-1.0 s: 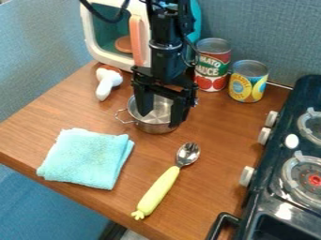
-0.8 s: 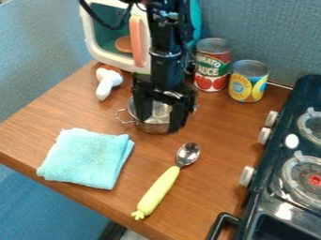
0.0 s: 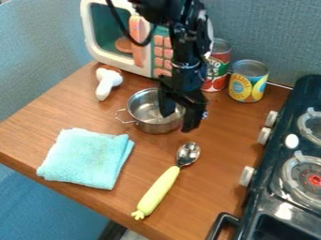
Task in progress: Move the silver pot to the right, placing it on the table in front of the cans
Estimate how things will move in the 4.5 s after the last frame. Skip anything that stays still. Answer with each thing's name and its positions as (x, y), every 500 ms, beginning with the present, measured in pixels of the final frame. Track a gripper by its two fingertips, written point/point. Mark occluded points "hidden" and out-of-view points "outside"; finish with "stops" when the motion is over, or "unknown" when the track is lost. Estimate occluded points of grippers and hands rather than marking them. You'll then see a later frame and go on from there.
silver pot: (156, 110) (156, 110) (155, 108) (178, 106) (205, 112) (216, 115) (221, 111) (211, 113) (212, 115) (213, 117)
black robot gripper: (166, 116)/(186, 132) (169, 122)/(182, 132) (168, 121)/(174, 126) (189, 118)/(194, 122) (216, 127)/(221, 132) (227, 131)/(231, 137) (231, 126)/(235, 131) (217, 123)/(224, 129) (194, 109)/(210, 116) (172, 95)/(197, 104)

